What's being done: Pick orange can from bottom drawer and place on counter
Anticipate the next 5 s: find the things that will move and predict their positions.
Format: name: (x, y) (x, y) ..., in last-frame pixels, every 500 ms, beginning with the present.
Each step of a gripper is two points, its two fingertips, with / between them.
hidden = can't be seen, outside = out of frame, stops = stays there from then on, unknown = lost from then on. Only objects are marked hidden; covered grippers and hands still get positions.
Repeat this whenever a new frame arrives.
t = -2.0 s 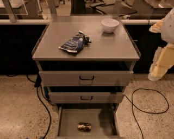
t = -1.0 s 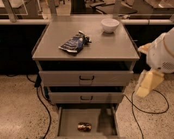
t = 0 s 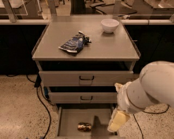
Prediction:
robot gripper: (115, 84)/(110, 130) (112, 89)/(107, 133) (109, 93)/(103, 136) (106, 97)/(100, 138) (102, 103)/(97, 138) (99, 108)/(95, 138) (97, 109)/(93, 138) (96, 109)/(91, 138) (93, 109)/(89, 138) (90, 112)/(86, 138) (88, 113)/(85, 138)

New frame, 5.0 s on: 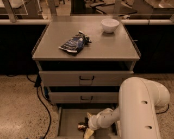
robot gripper: (88, 113)/(85, 138) (85, 114)/(83, 138) (81, 115)/(80, 138) (81, 114)/(80, 138) (81, 114)/(80, 137) (81, 113)/(80, 137) (82, 114)/(81, 138) (82, 114)/(81, 138) (82, 113)/(81, 137) (81, 111)/(80, 135) (79, 110)/(78, 134)

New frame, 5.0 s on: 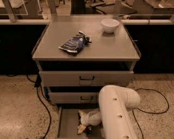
orange can: (85, 129) (84, 128) (84, 128) (84, 128) (84, 128) (84, 126) (84, 126) (85, 125) (86, 121) (87, 115) (88, 112)
robot gripper: (79, 110)/(78, 134) (81, 112)/(80, 135) (81, 114)/(80, 135) (82, 115)/(80, 135) (82, 117)/(80, 135) (81, 120)/(80, 131) (81, 120)/(80, 131) (82, 119)/(80, 130) (83, 116)/(81, 127) (83, 109)/(82, 120) (83, 106)/(82, 118)

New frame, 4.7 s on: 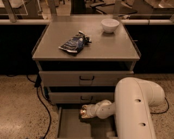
orange can: (87, 112) (88, 112) (89, 109) (91, 104) (92, 99) (94, 95) (95, 90) (96, 87) (96, 84) (96, 77) (95, 71)
robot gripper: (83, 106)/(82, 118) (83, 106)/(83, 118) (84, 103)/(84, 115) (85, 98)/(85, 110) (87, 93)/(87, 106) (88, 89)/(88, 101) (89, 84)/(90, 97) (91, 80)/(91, 95) (90, 77)/(91, 91) (90, 70)/(90, 85) (89, 64)/(90, 79)

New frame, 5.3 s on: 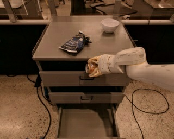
orange can: (95, 67) (97, 62) (100, 57) (101, 53) (100, 50) (97, 44) (95, 43) (95, 43) (95, 43) (94, 44) (92, 45)
robot gripper: (88, 61)/(89, 76) (90, 56)/(91, 71) (93, 50)/(94, 67) (94, 46)/(95, 63) (93, 43)/(94, 60) (91, 38)/(92, 54) (89, 36)/(89, 52) (89, 36)/(89, 51) (89, 36)/(89, 51) (91, 31)/(89, 52) (94, 25)/(90, 53)

